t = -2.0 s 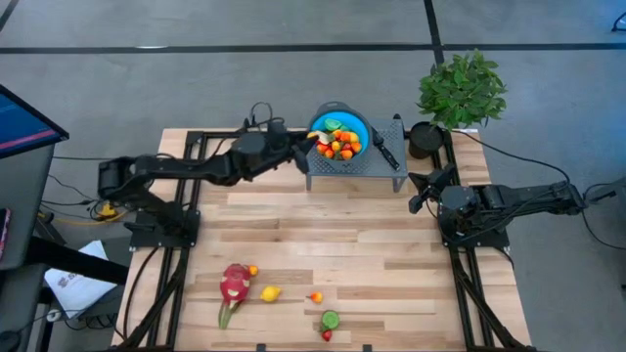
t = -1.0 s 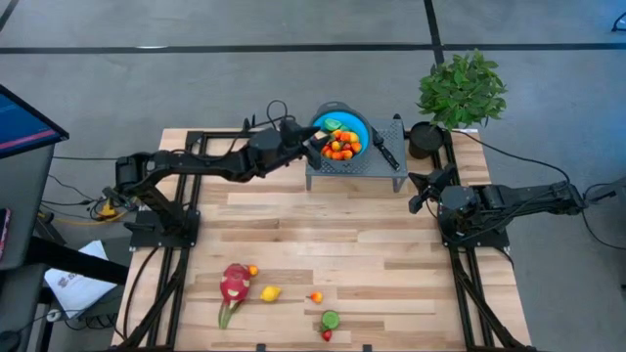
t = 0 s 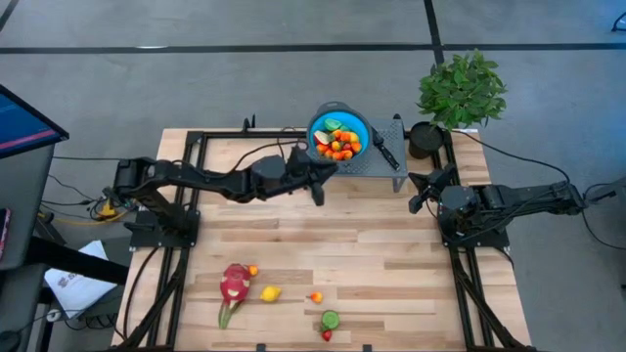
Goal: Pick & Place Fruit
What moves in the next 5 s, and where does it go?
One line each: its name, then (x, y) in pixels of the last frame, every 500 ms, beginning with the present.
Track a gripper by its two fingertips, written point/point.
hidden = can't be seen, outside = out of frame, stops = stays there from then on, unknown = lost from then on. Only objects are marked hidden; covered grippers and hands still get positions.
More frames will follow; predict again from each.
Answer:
robot's left gripper: (337, 165)/(339, 167) (329, 189)/(330, 192) (301, 216)/(301, 219) (294, 222)/(294, 224) (295, 217)/(295, 220) (295, 217)/(295, 220) (306, 237)/(306, 237) (318, 267)/(318, 267) (311, 277)/(311, 277) (296, 301)/(296, 301) (275, 295)/(275, 295)

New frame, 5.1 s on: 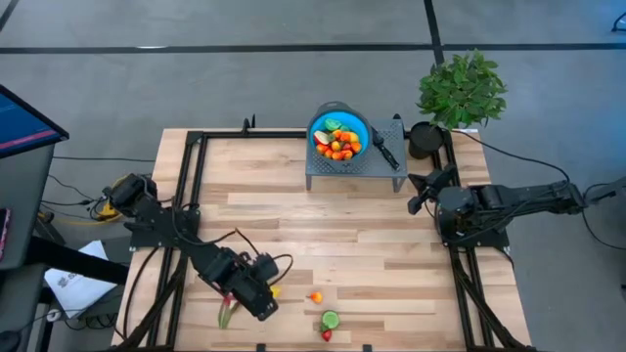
yellow lemon: (270, 293) (272, 293) (271, 292) (272, 292) (272, 293) (273, 294) (274, 290) (275, 286) (279, 280) (286, 277) (295, 274)
pink dragon fruit: (234, 290) (234, 290) (234, 290) (234, 290) (232, 292) (229, 295) (227, 297) stops
robot's left gripper: (268, 290)/(268, 290) (269, 289)/(269, 290) (267, 284)/(270, 293) (266, 279)/(273, 298) (271, 286)/(277, 303) (268, 288)/(274, 303) (269, 284)/(275, 298) (274, 277)/(280, 291) (280, 269)/(286, 283) (293, 256)/(301, 268) (301, 234)/(311, 242)

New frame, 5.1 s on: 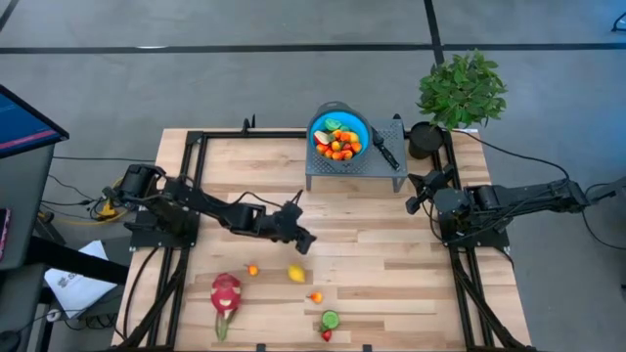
yellow lemon: (296, 274) (304, 265) (311, 258) (315, 248) (323, 242) (334, 236) (344, 230) (354, 228) (364, 227) (374, 226) (372, 229)
robot's left gripper: (305, 231)/(315, 239) (324, 208)/(333, 212) (331, 215)/(338, 225) (333, 219)/(342, 233) (337, 212)/(345, 227) (335, 211)/(341, 223) (334, 208)/(339, 217) (334, 216)/(336, 221) (330, 220)/(330, 220) stops
robot's right gripper: (409, 175)/(409, 175) (409, 175)/(409, 175) (408, 175)/(408, 175) (408, 175)/(408, 175) (408, 175)/(408, 175) (399, 194)/(399, 194) (395, 212)/(395, 212) (383, 218)/(383, 218) stops

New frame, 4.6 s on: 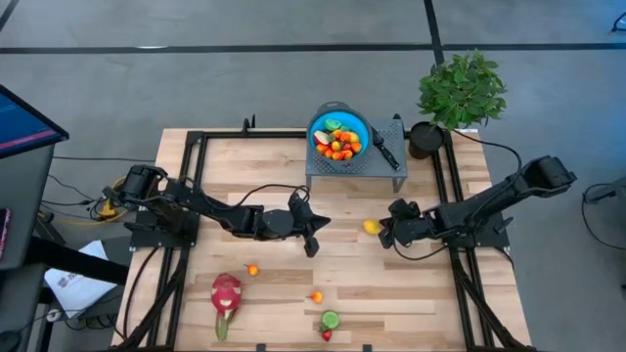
robot's right gripper: (380, 221)/(380, 221) (377, 221)/(377, 221) (374, 222)/(375, 218) (373, 236)/(375, 216) (371, 238)/(369, 220) (366, 238)/(364, 221) (368, 235)/(366, 223) (367, 235)/(367, 223) (367, 237)/(367, 225) (363, 236)/(362, 224) (345, 207)/(346, 193)

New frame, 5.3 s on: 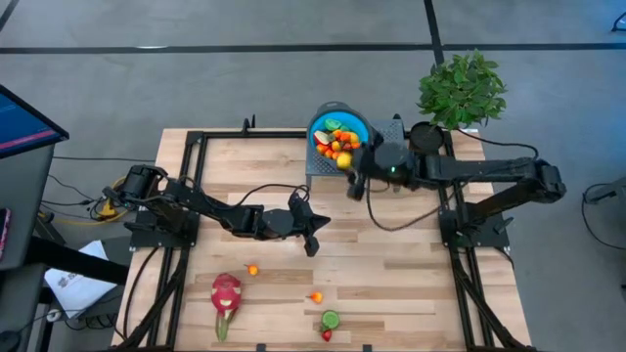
yellow lemon: (344, 160) (348, 154) (351, 147) stops
robot's left gripper: (330, 219)/(330, 219) (330, 219)/(331, 219) (330, 219)/(330, 219) (330, 219)/(330, 219) (331, 225)/(331, 225) (332, 241)/(332, 241) (331, 253)/(331, 254) (332, 247)/(332, 249) (333, 252)/(330, 271) (323, 281)/(317, 299) (321, 286)/(316, 303)
robot's right gripper: (337, 172)/(341, 158) (338, 146)/(346, 134) (340, 149)/(352, 130) (371, 179)/(374, 170) (386, 220)/(387, 218) (385, 239)/(385, 239) (391, 243)/(391, 243) (394, 249)/(394, 249) stops

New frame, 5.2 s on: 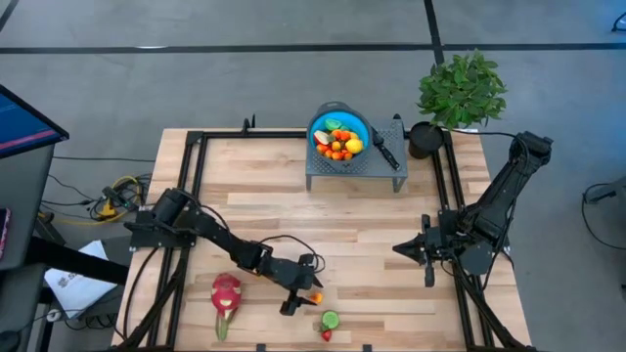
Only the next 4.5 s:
orange-red cherry with stem: (316, 297) (316, 297) (316, 297) (316, 297) (317, 296) (319, 295) (324, 291) (333, 263) (327, 196) (325, 142)
robot's left gripper: (322, 289)/(316, 306) (322, 290)/(316, 307) (321, 291)/(316, 307) (321, 291)/(316, 307) (321, 291)/(317, 305) (321, 294)/(319, 302) (326, 292)/(324, 300) (341, 267)/(340, 275) (331, 195)/(331, 204) (326, 142)/(329, 148)

